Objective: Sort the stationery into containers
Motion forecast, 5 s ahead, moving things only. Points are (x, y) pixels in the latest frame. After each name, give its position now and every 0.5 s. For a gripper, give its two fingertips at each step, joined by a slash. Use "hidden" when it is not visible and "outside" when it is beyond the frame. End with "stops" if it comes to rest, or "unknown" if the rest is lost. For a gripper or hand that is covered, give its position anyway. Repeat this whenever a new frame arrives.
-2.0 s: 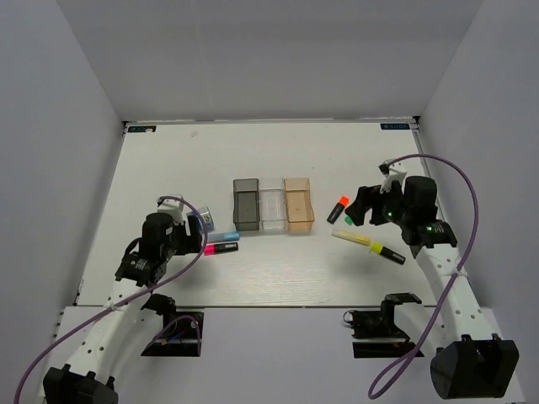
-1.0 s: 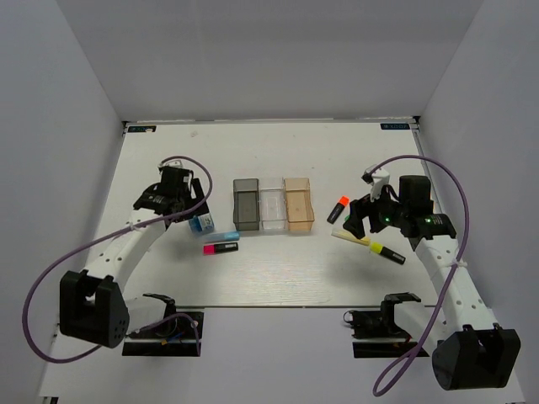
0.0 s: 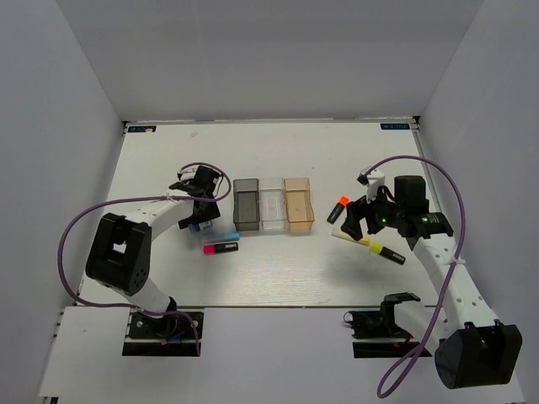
blue jar with white label: (200, 221) (214, 194) (236, 196) (245, 197) (244, 201) stops
robot's left gripper: (187, 224)/(208, 218) (200, 195)/(224, 191) (230, 192)/(253, 192) (234, 195)/(256, 197) (234, 200)/(256, 203) (233, 200)/(255, 203) (234, 200)/(256, 203) (232, 199)/(257, 201) (237, 197)/(250, 198) (179, 228)/(203, 225) (168, 251)/(194, 245)
robot's right gripper: (342, 227)/(362, 214) (351, 222)/(351, 222) (351, 223)/(351, 223) (350, 223)/(350, 223) (350, 223)/(350, 223) (350, 223)/(350, 223) (350, 223)/(350, 223) (350, 224)/(350, 223) (346, 227)/(355, 221) (358, 209)/(358, 209) (343, 197)/(353, 197)

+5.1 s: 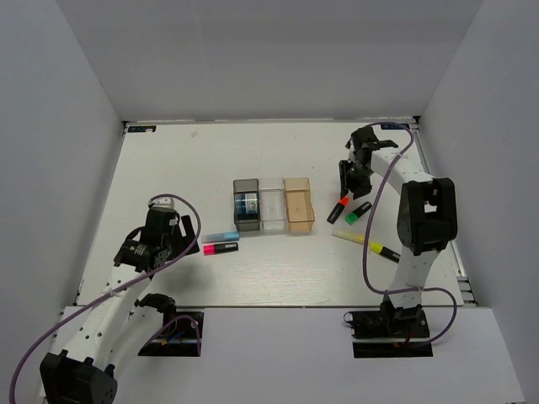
orange-capped black highlighter: (338, 210) (339, 211) (341, 214) (340, 207) (323, 186) (300, 192) (294, 205) stops
robot's left gripper: (168, 251)/(194, 244) (172, 251)/(197, 245) (175, 251)/(200, 246) (179, 251)/(203, 246) (180, 252)/(204, 247) (186, 253)/(208, 249) (199, 250)/(207, 248) (210, 238)/(221, 247) (215, 242)/(222, 250) (217, 247)/(223, 256) (216, 251)/(221, 257)
robot's right gripper: (342, 198)/(353, 198) (336, 208)/(350, 210) (338, 209)/(345, 210) (339, 200)/(346, 200) (317, 176)/(323, 176) (296, 187)/(302, 187) (295, 190)/(306, 188) (315, 213)/(321, 202) (323, 218)/(327, 204) (330, 211)/(336, 198) (338, 204)/(341, 198)

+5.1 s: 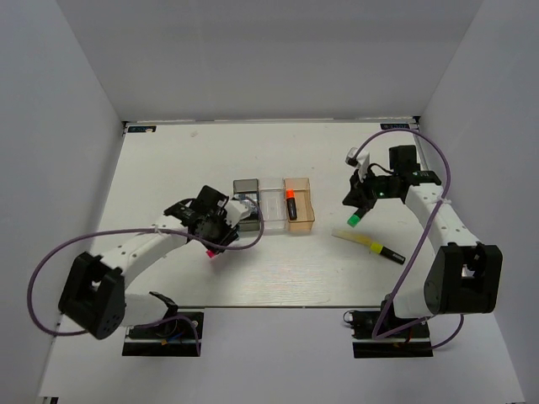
pink-capped black highlighter: (221, 245) (277, 198) (289, 196) (296, 194) (301, 201) (304, 205) stops
green-capped black highlighter: (360, 214) (360, 214) (360, 214) (360, 214) (360, 214) (360, 214) (357, 212) (353, 210) (337, 193) (312, 189) (295, 208)
robot's left gripper: (219, 243)/(225, 249) (275, 199)/(282, 201) (305, 188)/(313, 187) (294, 195)/(303, 195) (288, 198)/(307, 197) (253, 192)/(282, 195) (187, 229)/(216, 228) (177, 246)/(205, 242) (176, 250)/(204, 245) (177, 251)/(205, 246) (181, 255)/(208, 249)
robot's right gripper: (343, 202)/(343, 202) (352, 201)/(367, 194) (360, 197)/(372, 197) (367, 195)/(372, 196) (365, 198)/(375, 201) (357, 205)/(370, 209) (358, 211)/(361, 212) (355, 205)/(355, 205) (343, 197)/(344, 197) (305, 181)/(305, 181) (293, 189)/(304, 190)

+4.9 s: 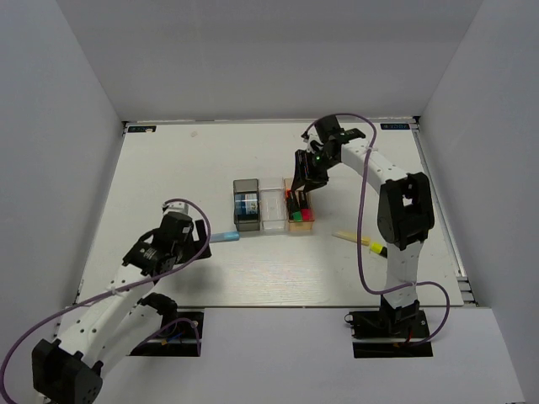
yellow-capped black highlighter: (387, 253) (387, 253) (387, 253) (387, 253) (387, 253) (385, 251) (370, 223) (336, 206) (301, 189) (291, 204) (291, 205)
robot's left gripper: (179, 253)/(206, 248) (185, 246)/(207, 239) (182, 246)/(204, 236) (183, 245)/(206, 233) (185, 244)/(208, 232) (185, 246)/(208, 233) (185, 246)/(208, 234) (188, 247)/(211, 236) (189, 246)/(212, 236) (191, 247)/(209, 230) (211, 235)/(224, 217)
robot's right gripper: (292, 190)/(303, 191) (321, 203)/(321, 203) (358, 230)/(365, 222) (374, 243)/(383, 232) (382, 259)/(392, 245) (385, 256)/(388, 251) (367, 224)/(370, 220) (314, 198)/(317, 197) (297, 186)/(302, 186) (293, 195)/(302, 195) (305, 197)/(315, 195)

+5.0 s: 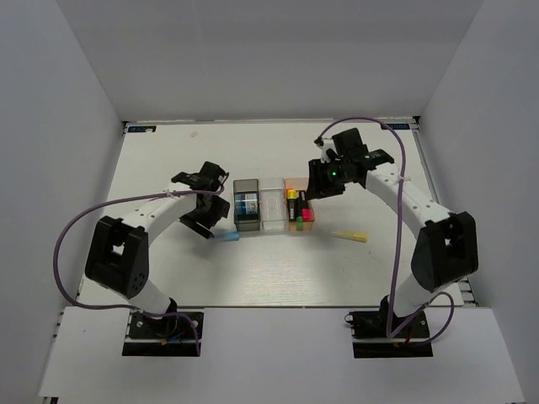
light blue translucent tube: (221, 237) (221, 237) (221, 237) (230, 227) (246, 211) (262, 194) (268, 194) (277, 206) (280, 210) stops
robot's left gripper: (212, 236)/(224, 218) (206, 253)/(213, 234) (205, 249)/(211, 232) (205, 247)/(207, 240) (204, 225)/(209, 219) (265, 171)/(272, 170) (268, 178)/(275, 179) (267, 183)/(284, 183) (239, 182)/(260, 183) (183, 231)/(206, 225) (184, 240)/(206, 232)
robot's right gripper: (306, 197)/(317, 196) (318, 201)/(328, 201) (323, 198)/(333, 199) (328, 196)/(337, 198) (329, 203)/(330, 203) (337, 215)/(353, 206) (343, 213)/(360, 202) (350, 226)/(362, 211) (349, 243)/(354, 225) (350, 230)/(350, 230) (345, 226)/(345, 226)

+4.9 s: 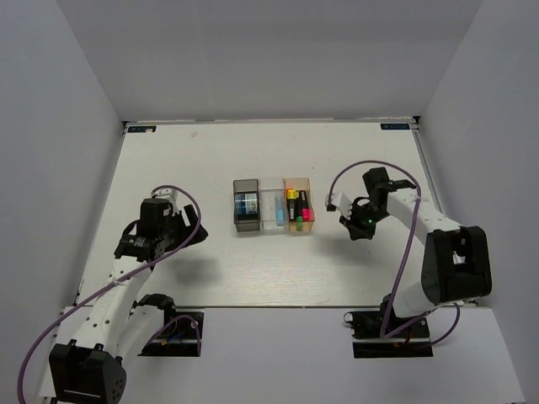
pale yellow translucent tube: hidden hidden (348, 167) (349, 159) (349, 155) (348, 159) (352, 170) (347, 194) (309, 195) (275, 191) (270, 201)
robot's right gripper: (351, 238)/(351, 238) (335, 213)/(344, 197) (338, 169)/(351, 155) (347, 159)/(354, 154) (344, 160)/(352, 154) (349, 166)/(352, 163) (354, 181)/(357, 178) (352, 200)/(355, 197) (309, 201)/(312, 199) (275, 196)/(279, 195) (269, 199)/(279, 197)

